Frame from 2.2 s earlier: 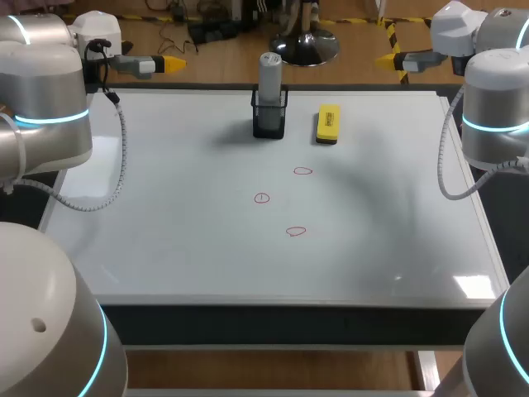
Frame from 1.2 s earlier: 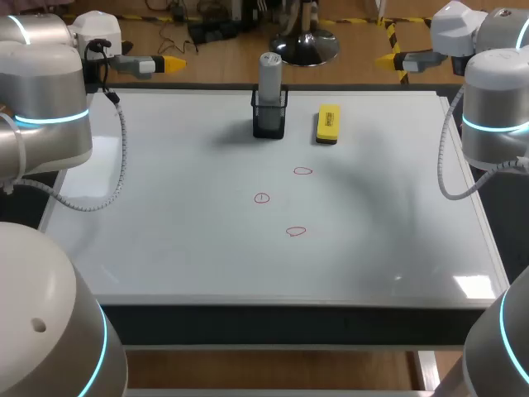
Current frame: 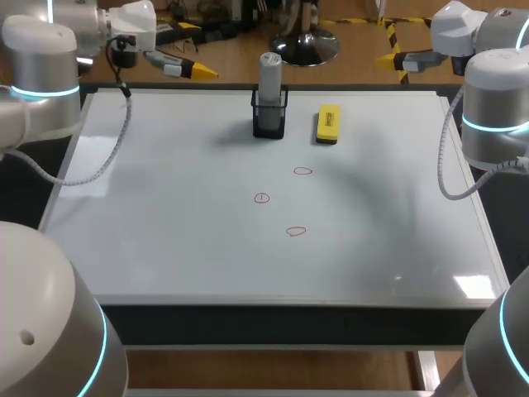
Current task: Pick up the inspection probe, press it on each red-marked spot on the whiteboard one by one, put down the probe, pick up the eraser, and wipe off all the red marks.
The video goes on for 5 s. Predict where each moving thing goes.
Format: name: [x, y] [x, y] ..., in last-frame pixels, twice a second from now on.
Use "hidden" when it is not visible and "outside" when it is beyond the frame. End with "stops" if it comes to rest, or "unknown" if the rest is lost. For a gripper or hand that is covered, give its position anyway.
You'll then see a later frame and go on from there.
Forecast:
grey cylindrical inspection probe: [269, 92] [269, 92] [269, 92] [269, 92] [269, 92] [269, 93] [268, 94] [269, 83] [269, 69] [268, 53] [255, 39]
robot's left gripper: [207, 49] [233, 57] [254, 69] [271, 76] [281, 78] [281, 76] [279, 78] [280, 64] [281, 48] [280, 30] [266, 17]

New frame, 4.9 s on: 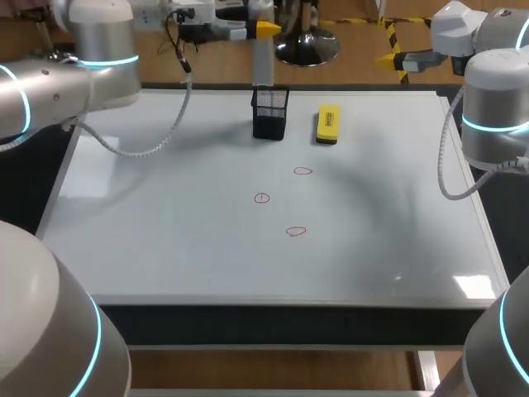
grey cylindrical inspection probe: [262, 40] [226, 40] [194, 46] [181, 58] [179, 60] stops
robot's left gripper: [272, 17] [236, 16] [201, 22] [187, 36] stops
robot's right gripper: [401, 42] [401, 42] [401, 42] [401, 42] [401, 42] [385, 45] [378, 49] [363, 57] [365, 54] [364, 56] [349, 80]

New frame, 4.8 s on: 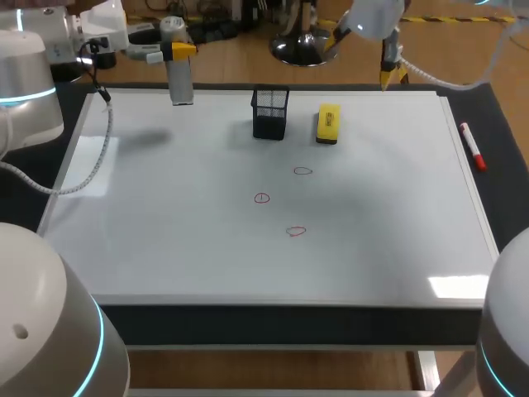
yellow whiteboard eraser: [328, 124] [328, 124] [328, 124] [328, 124] [328, 124] [343, 122] [368, 118] [395, 117] [422, 128] [425, 130] [427, 131]
robot's right gripper: [354, 70] [344, 96] [334, 113] [334, 117] [332, 120] [332, 118] [358, 109] [401, 113] [428, 124] stops

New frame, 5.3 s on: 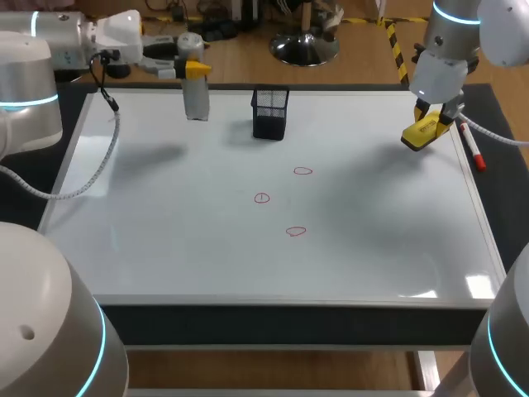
grey cylindrical inspection probe: [194, 76] [219, 90] [244, 108] [256, 124] [261, 139] [262, 152] [261, 159] [261, 161] [261, 161] [260, 161] [253, 161]
robot's left gripper: [204, 55] [229, 63] [259, 86] [269, 105] [275, 120] [274, 134] [274, 141] [273, 142] [273, 143] [273, 143] [269, 137]

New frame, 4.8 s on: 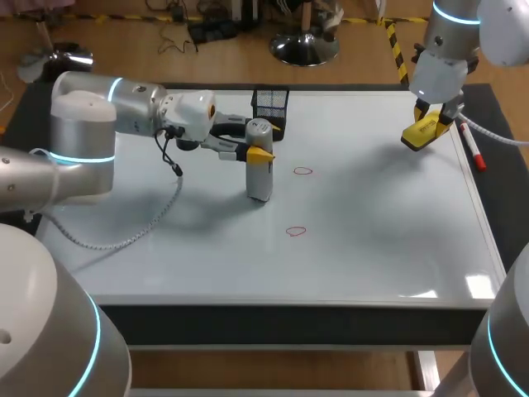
grey cylindrical inspection probe: [259, 160] [245, 163] [220, 175] [188, 190] [164, 197] [153, 200] stops
yellow whiteboard eraser: [427, 131] [427, 131] [427, 131] [427, 131] [427, 131] [423, 131] [401, 137] [350, 159] [306, 180] [270, 187] [256, 190]
robot's left gripper: [271, 140] [258, 141] [232, 155] [198, 168] [172, 173] [160, 175] stops
robot's right gripper: [430, 126] [430, 126] [430, 126] [430, 126] [430, 126] [430, 127] [403, 132] [353, 152] [306, 175] [268, 179] [253, 182]

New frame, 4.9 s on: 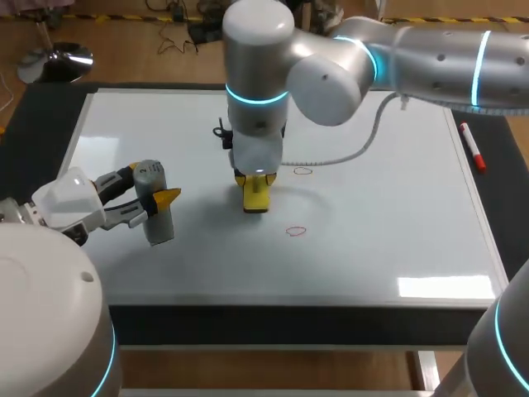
grey cylindrical inspection probe: [154, 202] [154, 202] [154, 202] [154, 202] [154, 202] [154, 202] [154, 202] [154, 202] [154, 202] [154, 201] [164, 182]
yellow whiteboard eraser: [256, 189] [256, 192] [258, 194] [272, 190] [284, 176] [316, 155] [346, 145] [374, 137] [403, 130] [408, 128] [408, 128]
robot's left gripper: [161, 176] [160, 176] [160, 176] [160, 176] [160, 176] [160, 176] [160, 176] [160, 176] [160, 176] [160, 176] [173, 160]
robot's right gripper: [255, 182] [252, 186] [256, 187] [272, 184] [282, 173] [315, 149] [372, 126] [409, 125] stops

